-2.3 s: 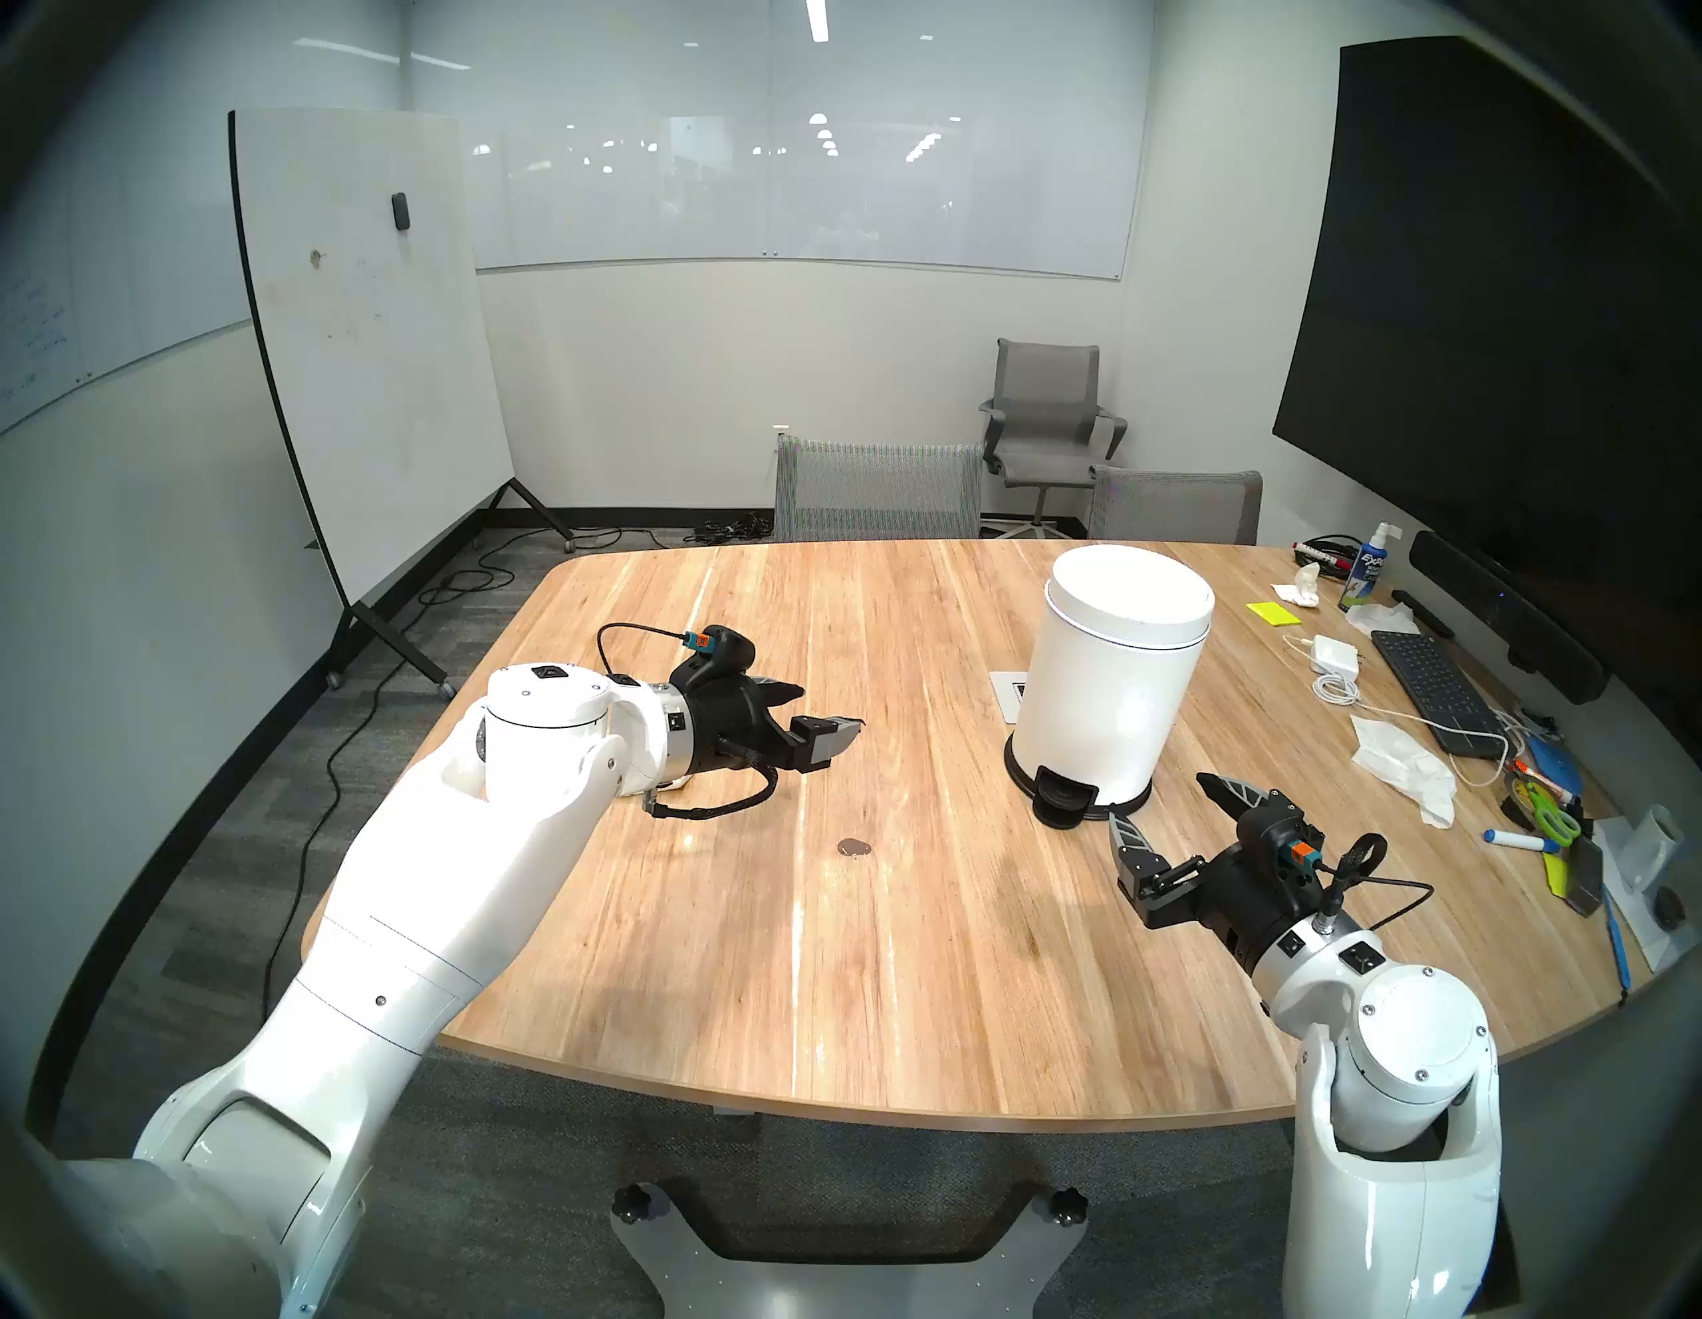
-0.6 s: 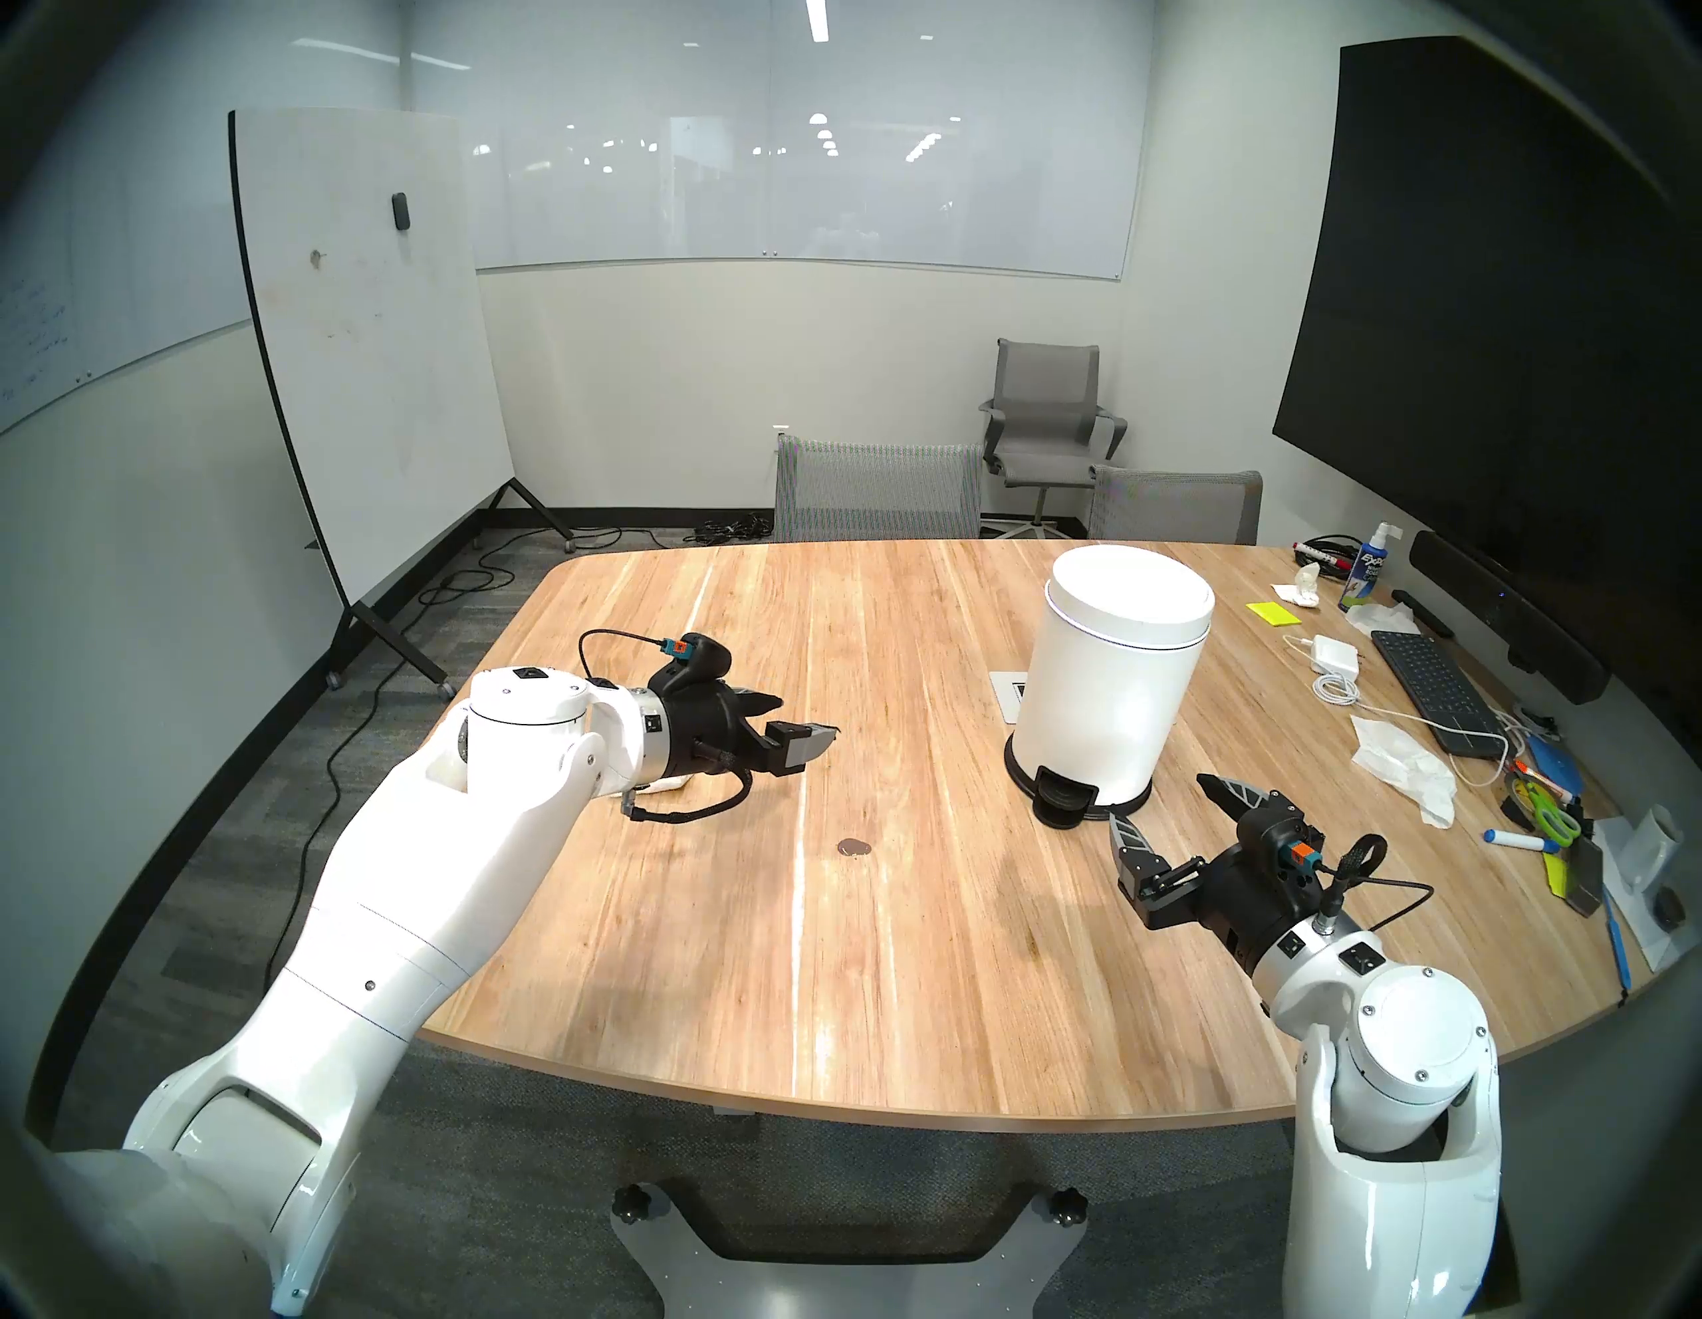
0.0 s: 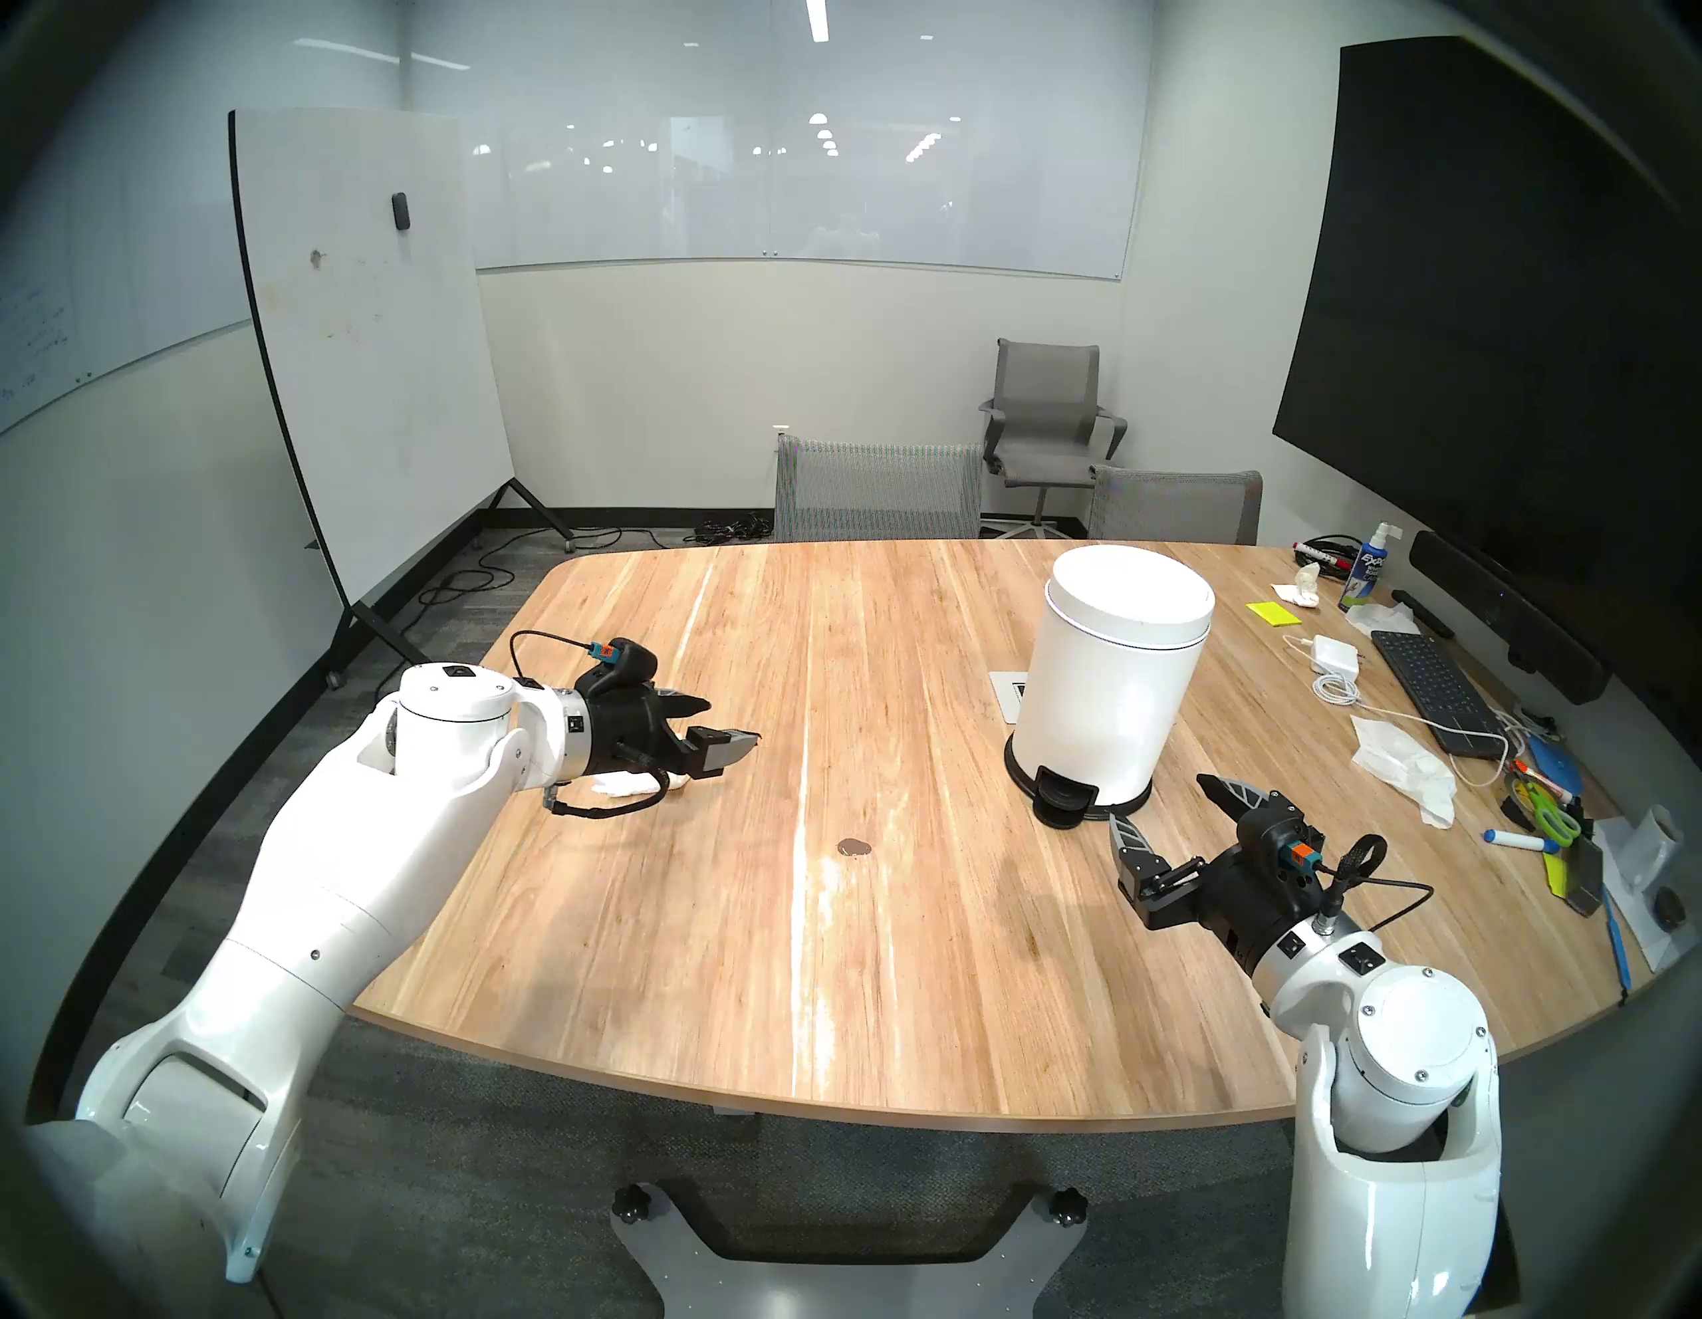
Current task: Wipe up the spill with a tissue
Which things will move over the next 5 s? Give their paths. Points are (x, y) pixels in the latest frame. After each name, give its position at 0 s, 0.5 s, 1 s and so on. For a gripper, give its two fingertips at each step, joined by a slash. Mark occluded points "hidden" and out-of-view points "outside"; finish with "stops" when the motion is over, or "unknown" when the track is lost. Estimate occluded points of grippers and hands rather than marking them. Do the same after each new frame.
white tissue: (646, 766) (646, 766) (646, 766) (646, 766) (646, 766) (646, 766) (646, 766) (651, 766) (662, 768) (674, 771) (683, 772)
robot's left gripper: (709, 703)/(755, 733) (640, 699)/(681, 733) (620, 710)/(657, 745) (622, 715)/(660, 749) (627, 726)/(665, 759) (635, 738)/(671, 771) (636, 749)/(672, 783) (646, 758)/(682, 792) (670, 775)/(676, 781) (684, 776)/(686, 777) (689, 779)/(690, 780)

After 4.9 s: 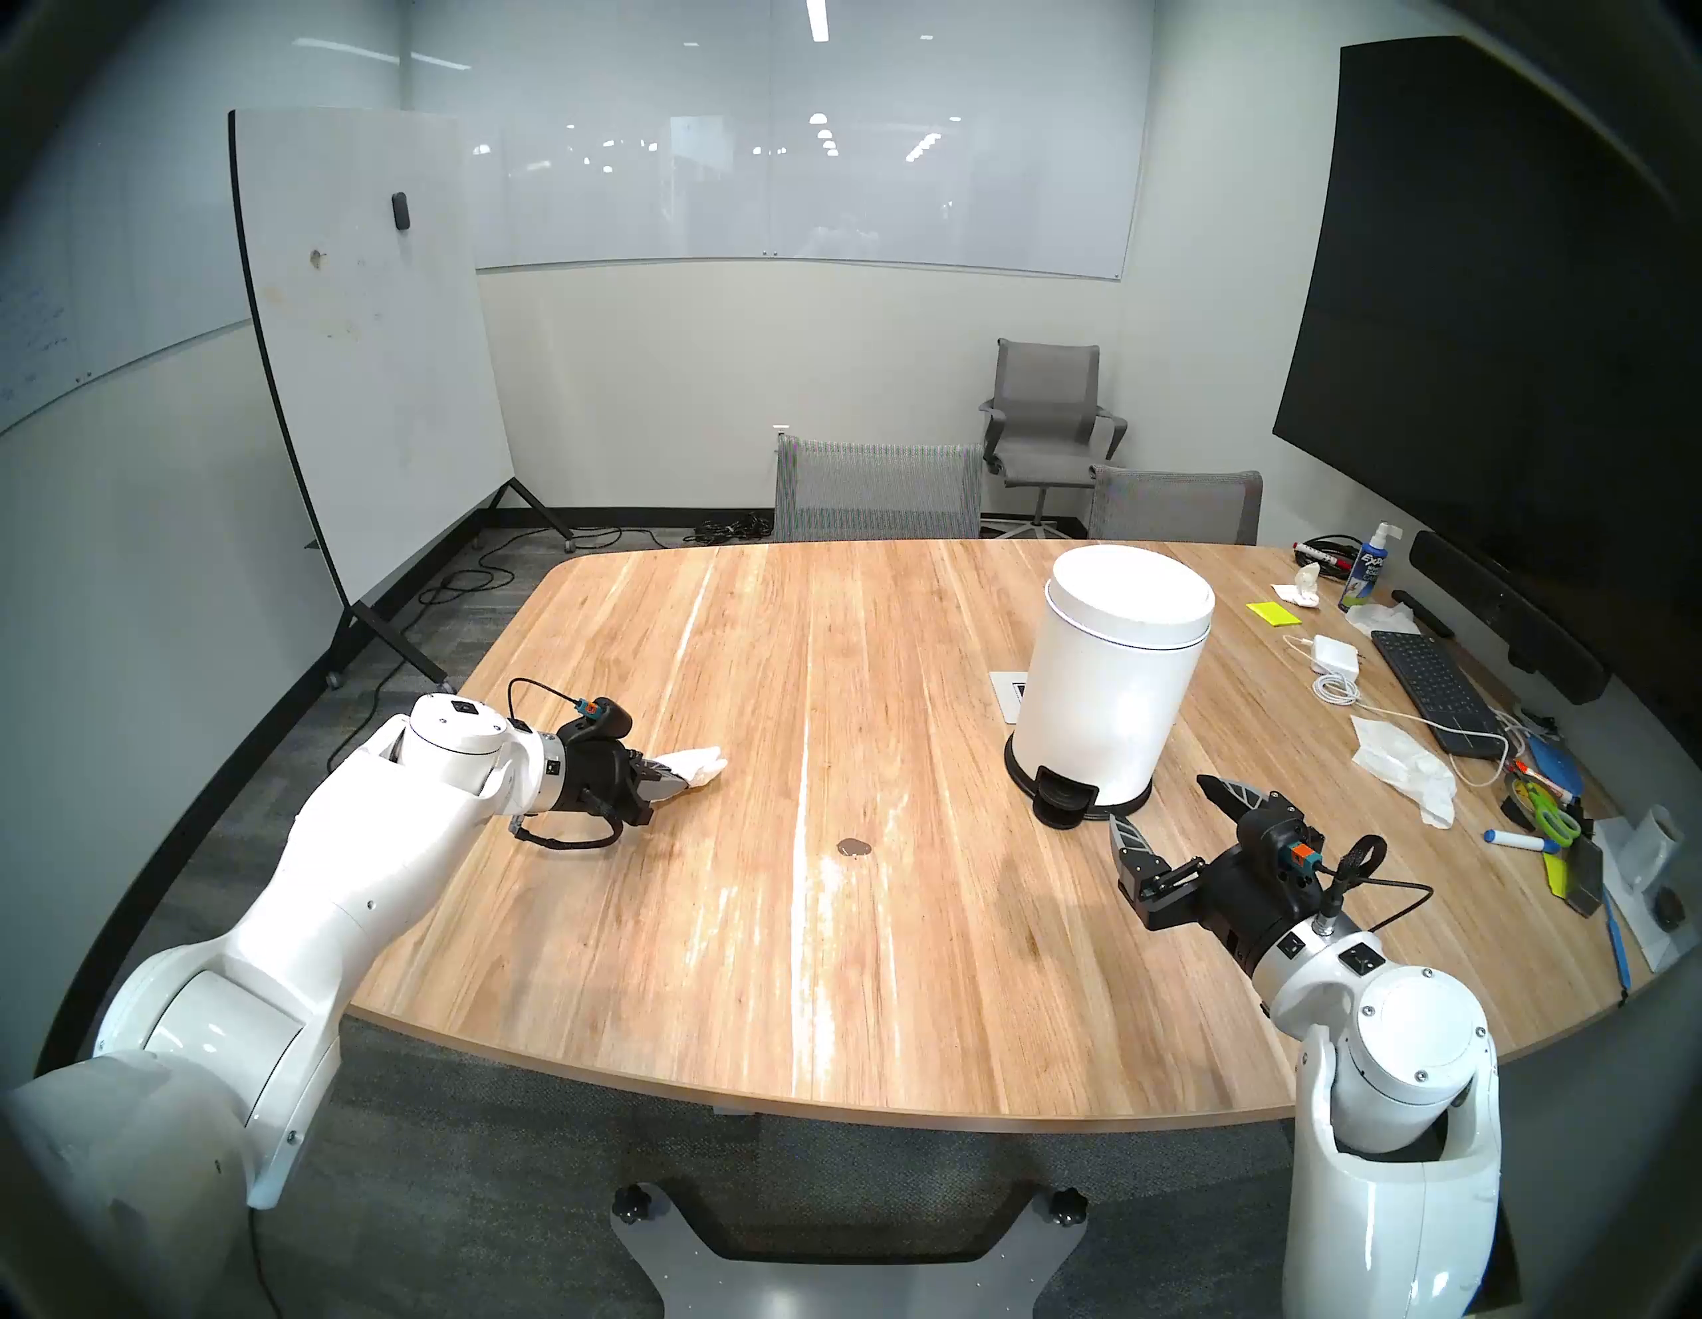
white tissue: (678, 771) (703, 773) (731, 778) (763, 790) (781, 790) (798, 792) (813, 795) (830, 799) (844, 807) (855, 813) (862, 816)
robot's left gripper: (687, 777)/(689, 779) (709, 778)/(711, 779) (736, 781)/(738, 783) (773, 796)/(775, 798) (789, 790)/(791, 792) (806, 800)/(809, 801) (821, 799)/(823, 801) (835, 796)/(837, 798) (849, 811)/(851, 812) (861, 818)/(863, 820) (866, 818)/(873, 824)

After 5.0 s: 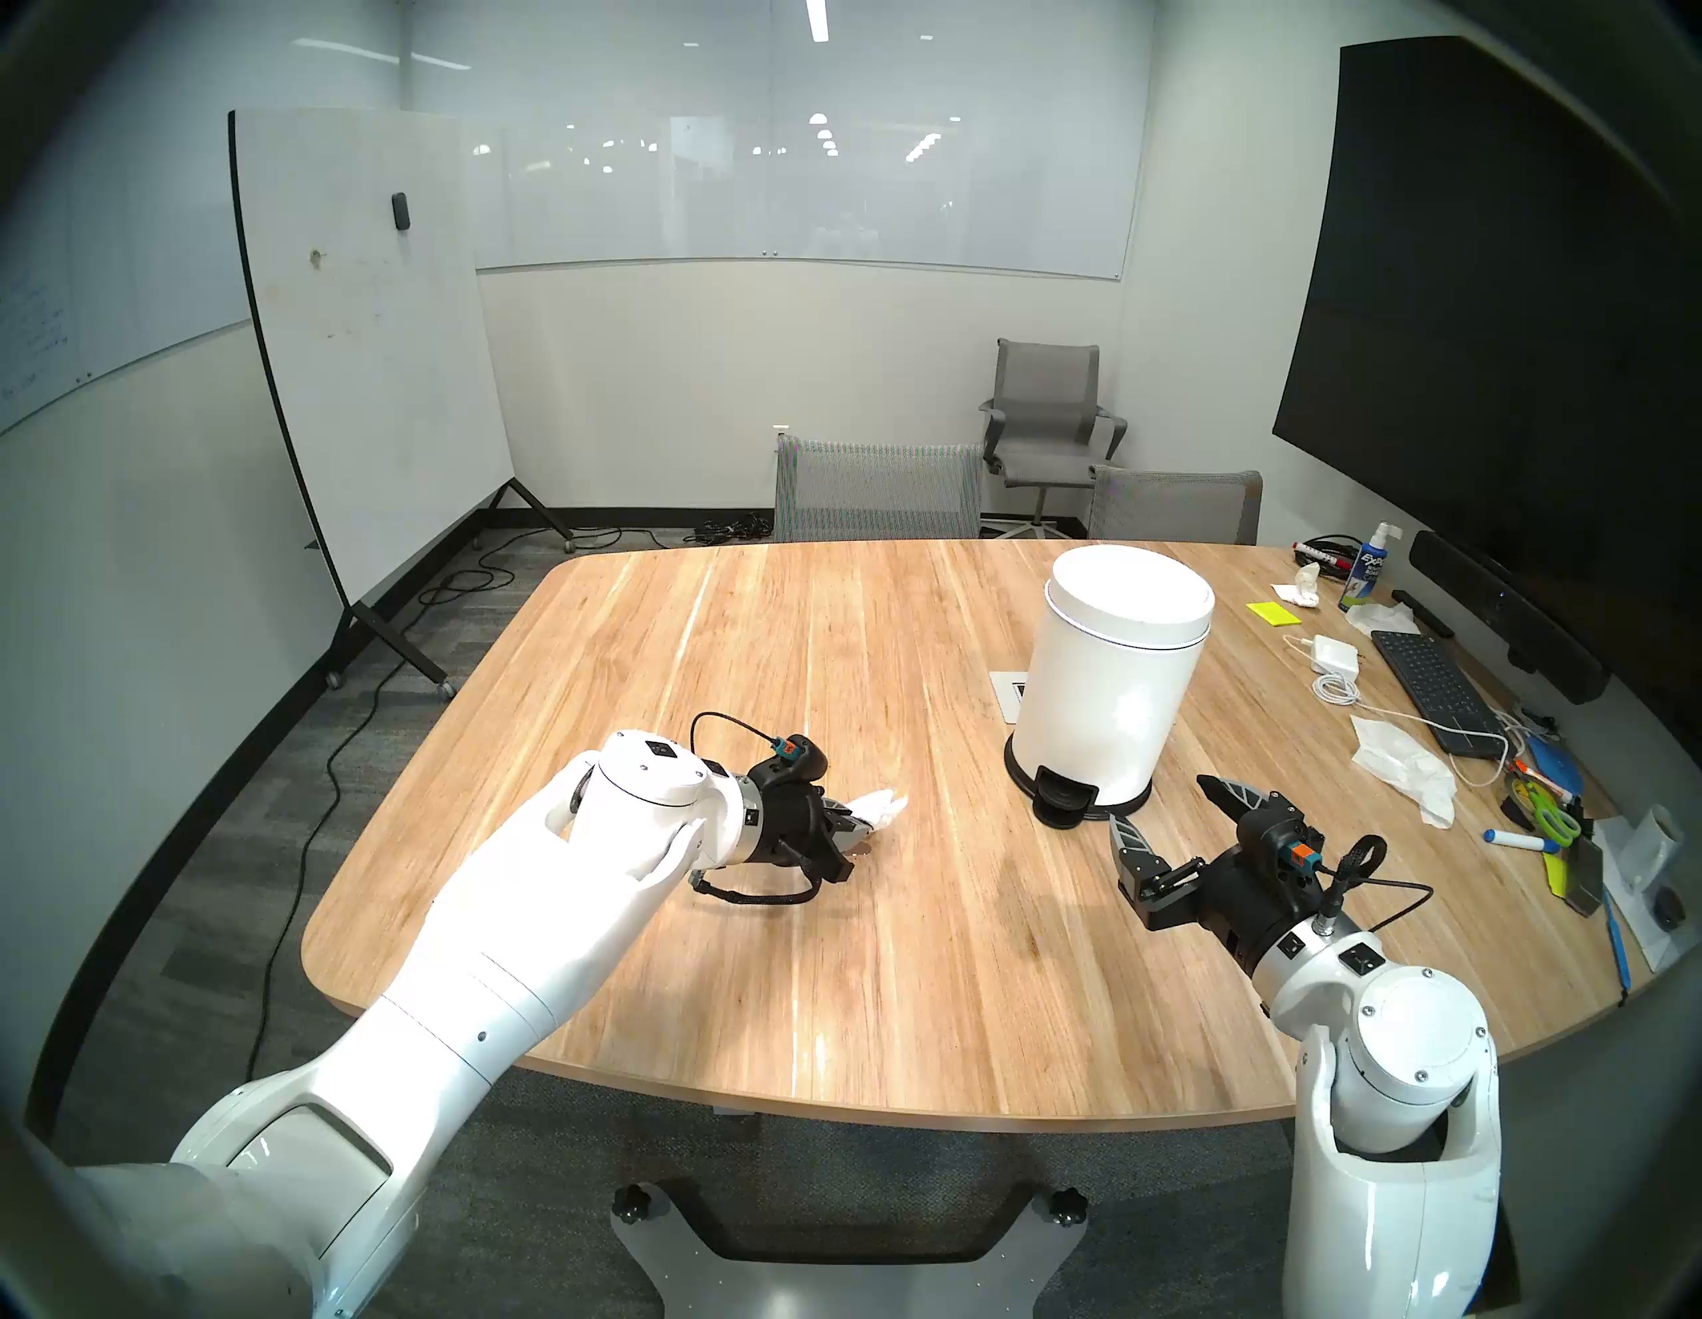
robot's left gripper: (866, 818)/(873, 824) (875, 820)/(877, 822) (880, 823)/(882, 825) (885, 826)/(886, 828) (884, 825)/(886, 827) (883, 825)/(885, 827) (883, 825)/(885, 826) (883, 824)/(885, 826) (871, 821)/(873, 823) (868, 827)/(870, 829) (876, 856)/(878, 858)

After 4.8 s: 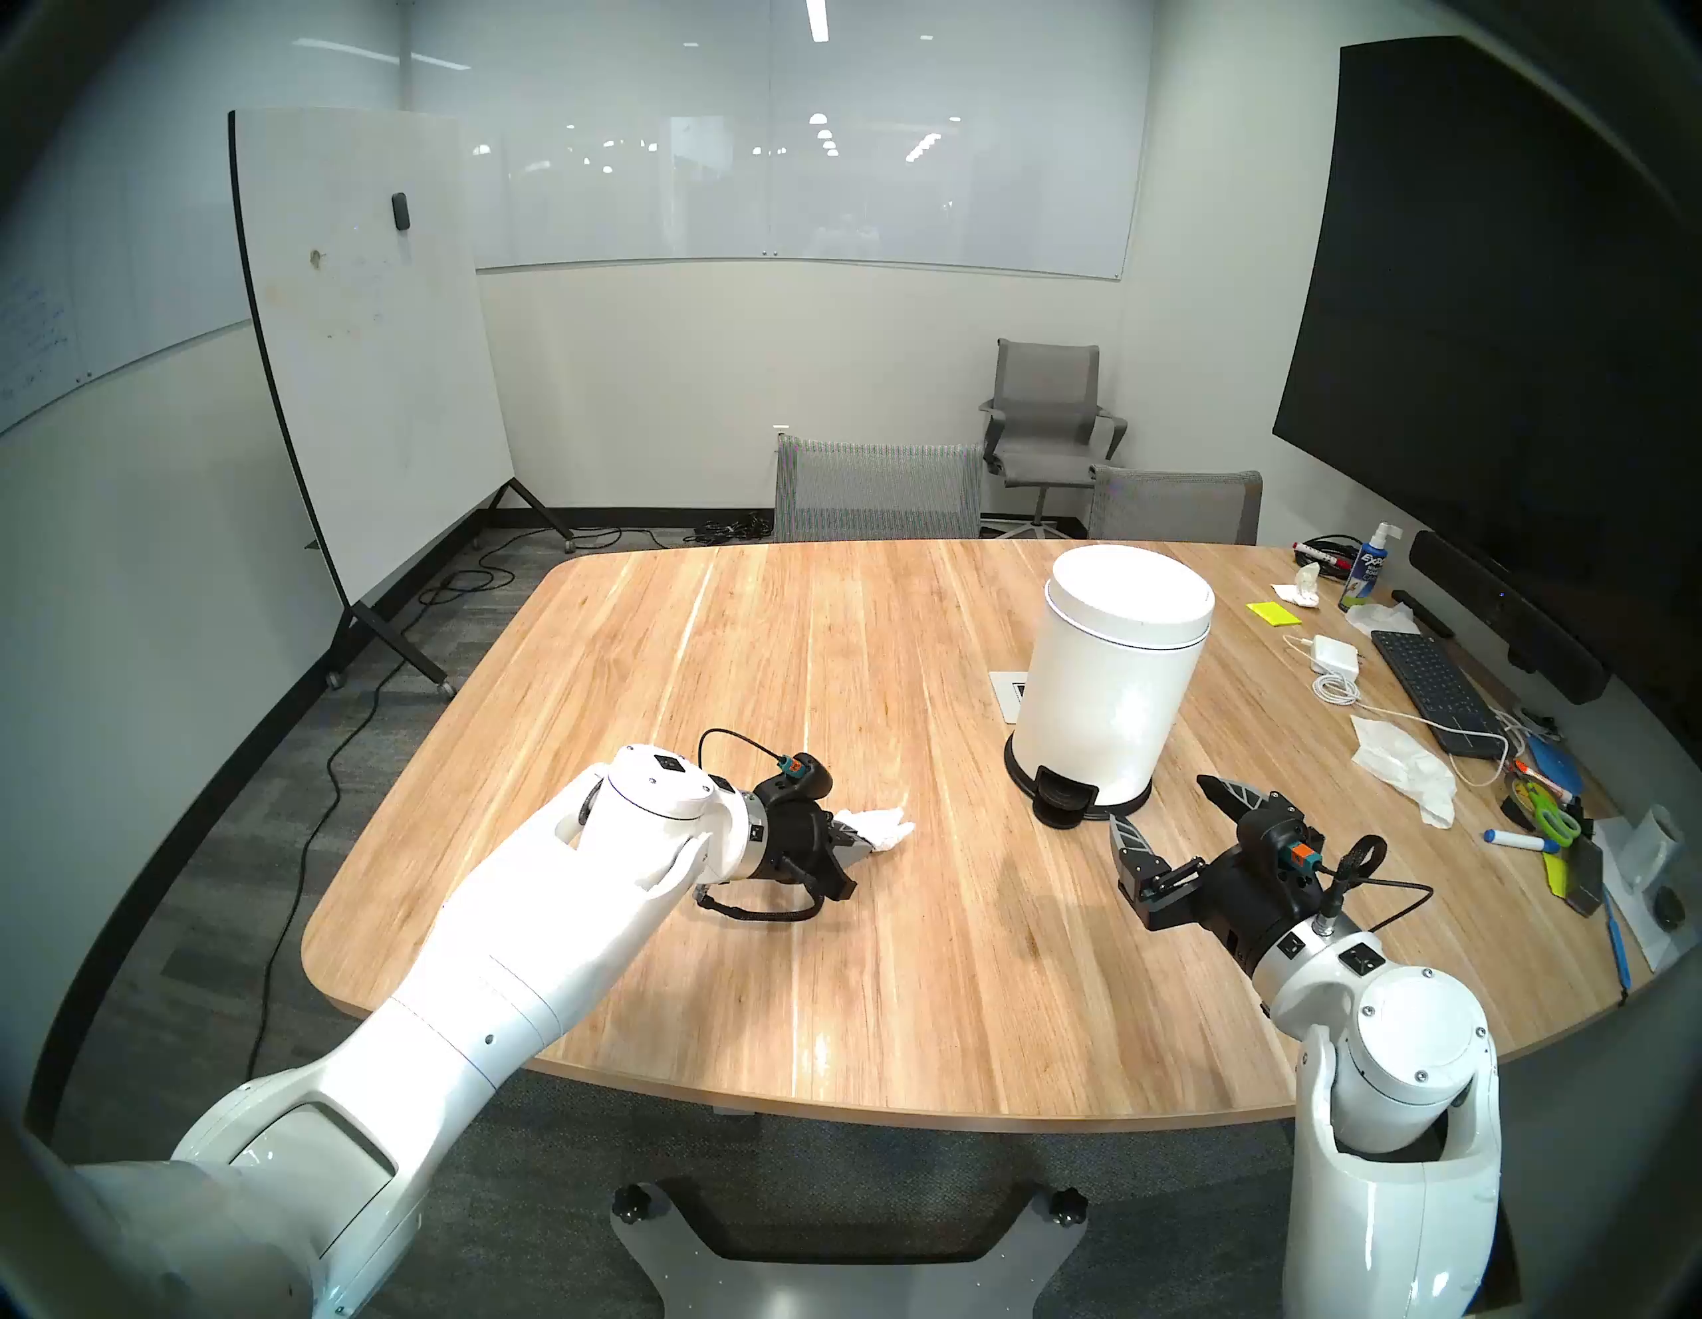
white tissue: (867, 835) (869, 851) (875, 843) (866, 830) (848, 825) (843, 834) (860, 846) (880, 850) (892, 843) (872, 818) (851, 792)
robot's left gripper: (872, 842)/(874, 844) (878, 868)/(880, 870) (882, 856)/(884, 858) (876, 844)/(878, 846) (850, 838)/(852, 839) (844, 856)/(846, 857) (860, 864)/(862, 865) (900, 881)/(902, 883) (900, 851)/(902, 853) (883, 814)/(885, 816) (848, 785)/(850, 787)

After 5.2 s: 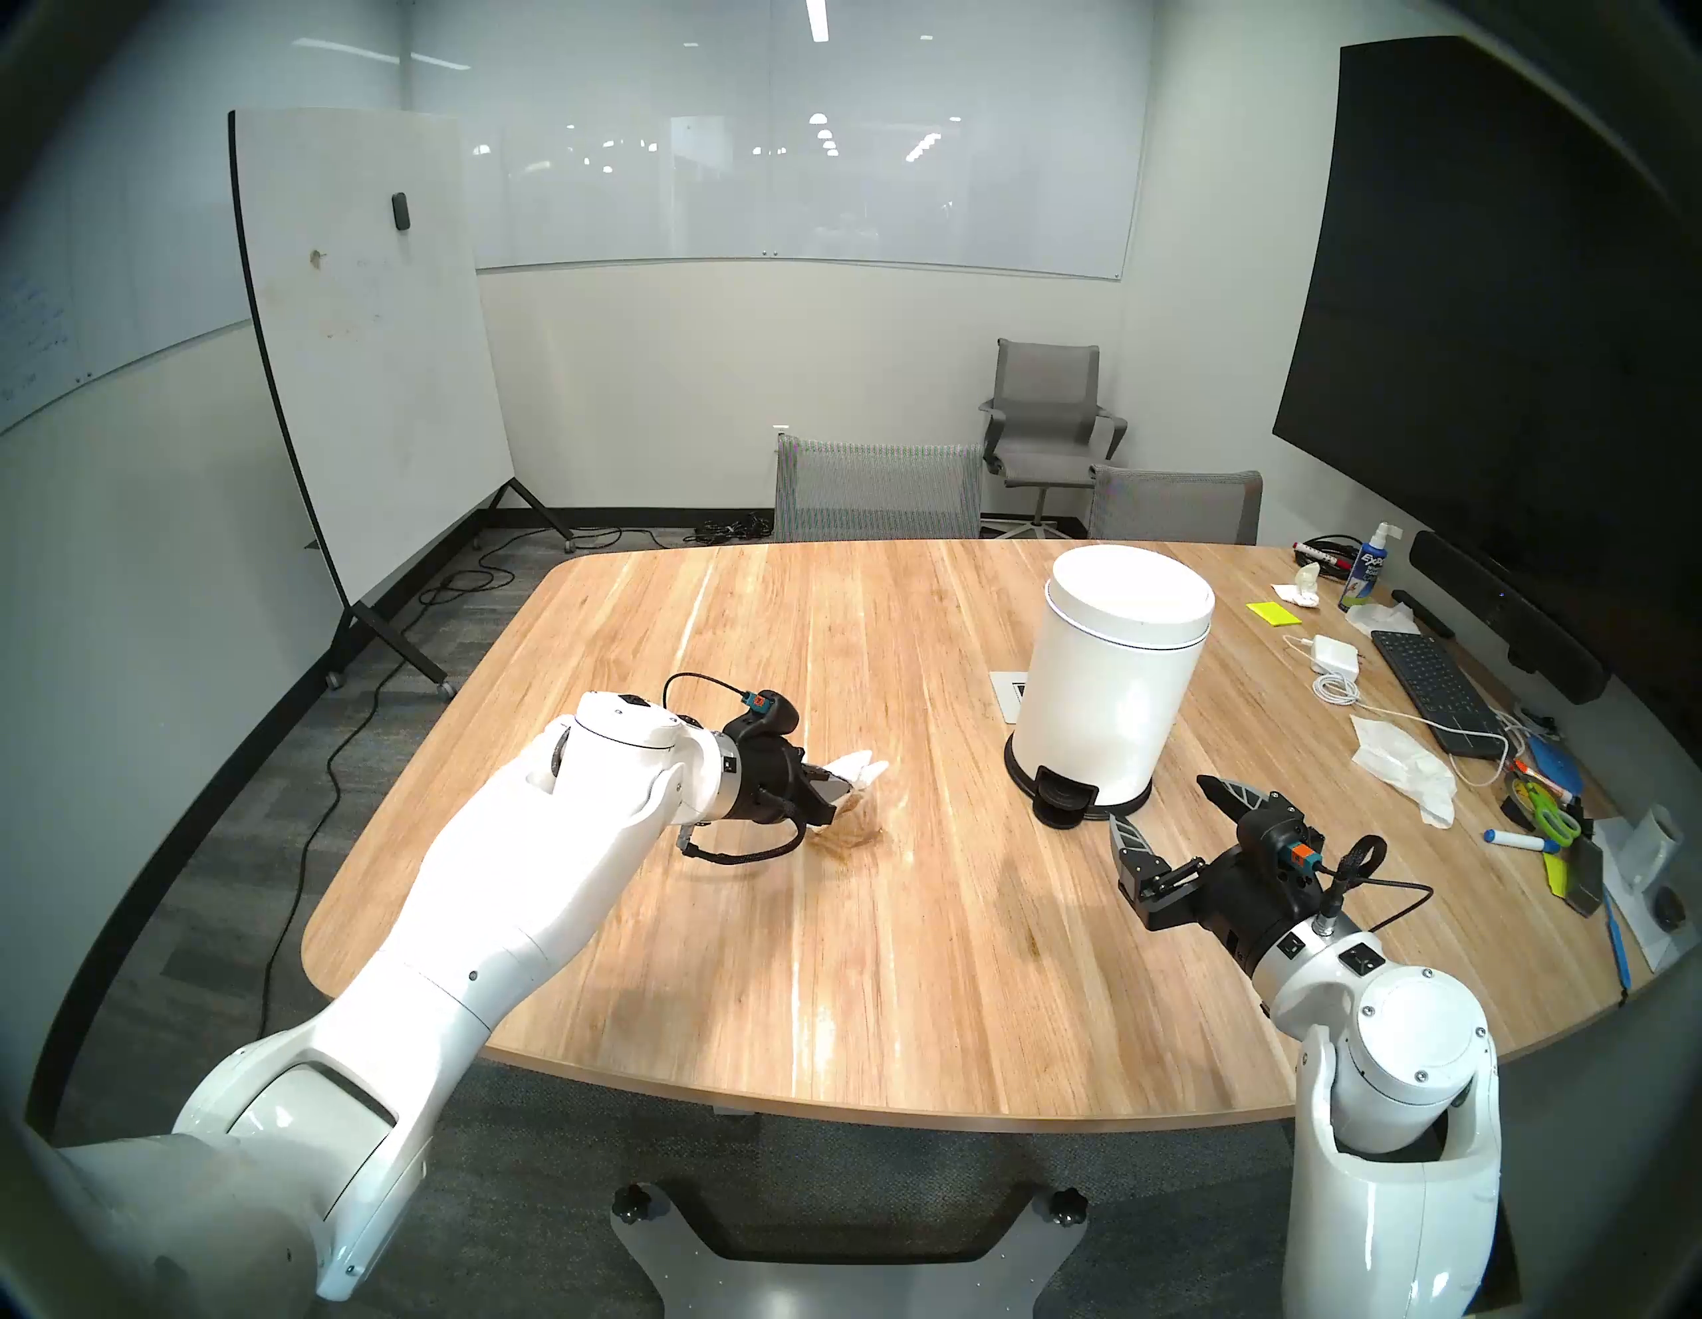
white tissue: (843, 782) (861, 802) (873, 842) (875, 883) (886, 923) stops
robot's left gripper: (850, 781)/(852, 783) (869, 800)/(870, 801) (883, 841)/(885, 842) (884, 883)/(887, 884) (854, 865)/(911, 896) (862, 849)/(918, 885) (860, 870)/(914, 930) (858, 904)/(910, 978) (875, 912)/(923, 989) (889, 904)/(936, 979) (916, 930)/(918, 933)

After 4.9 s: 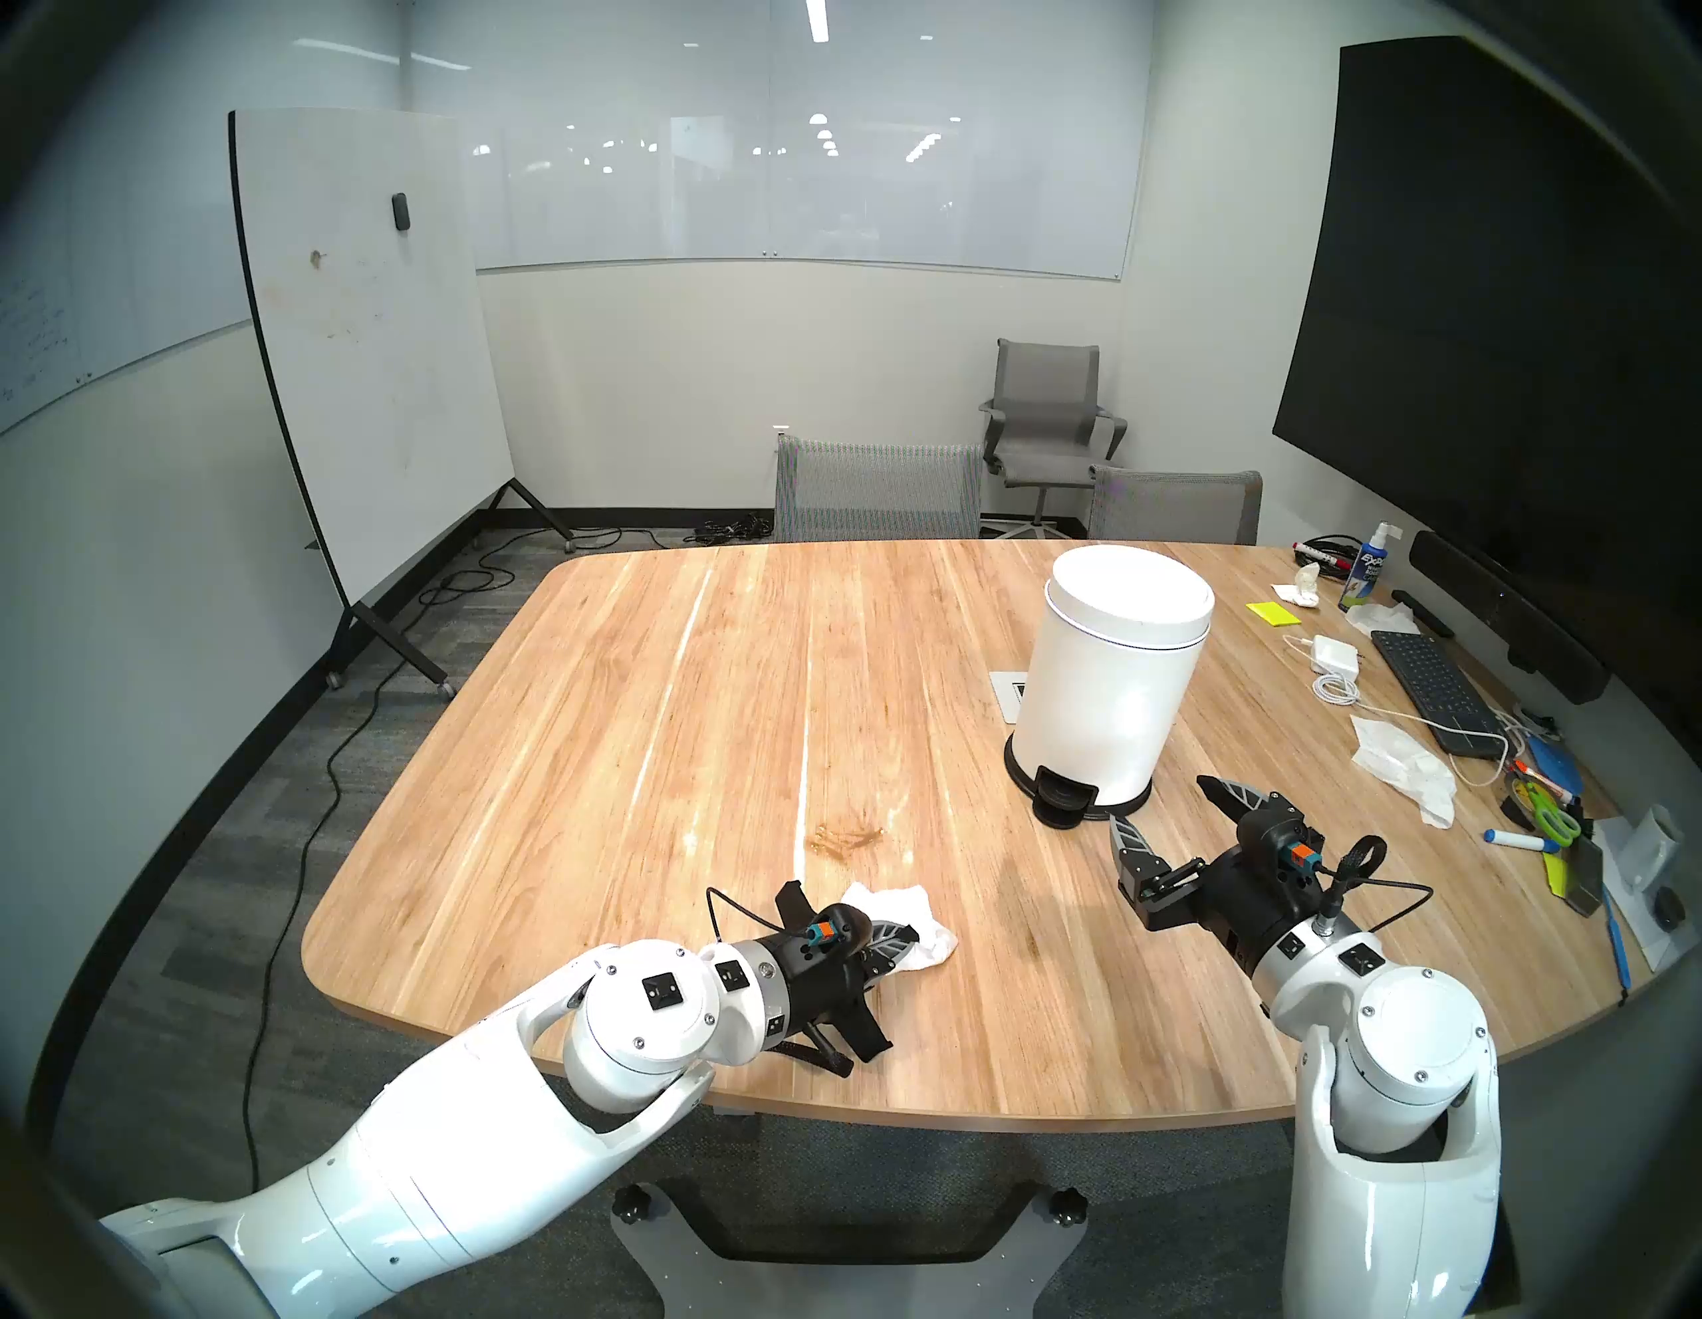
white tissue: (888, 931) (888, 931) (888, 931) (891, 931) (898, 925) (904, 917) (909, 906) (903, 886) (898, 867) (890, 863) (880, 870)
robot's left gripper: (910, 922)/(923, 942) (905, 913)/(924, 943) (894, 903)/(927, 953) (888, 912)/(920, 961) (902, 937)/(909, 948) (917, 932)/(919, 934) (905, 899)/(907, 900) (904, 883)/(906, 883) (899, 845)/(901, 845) (892, 840)/(894, 839) (858, 851)/(873, 848)

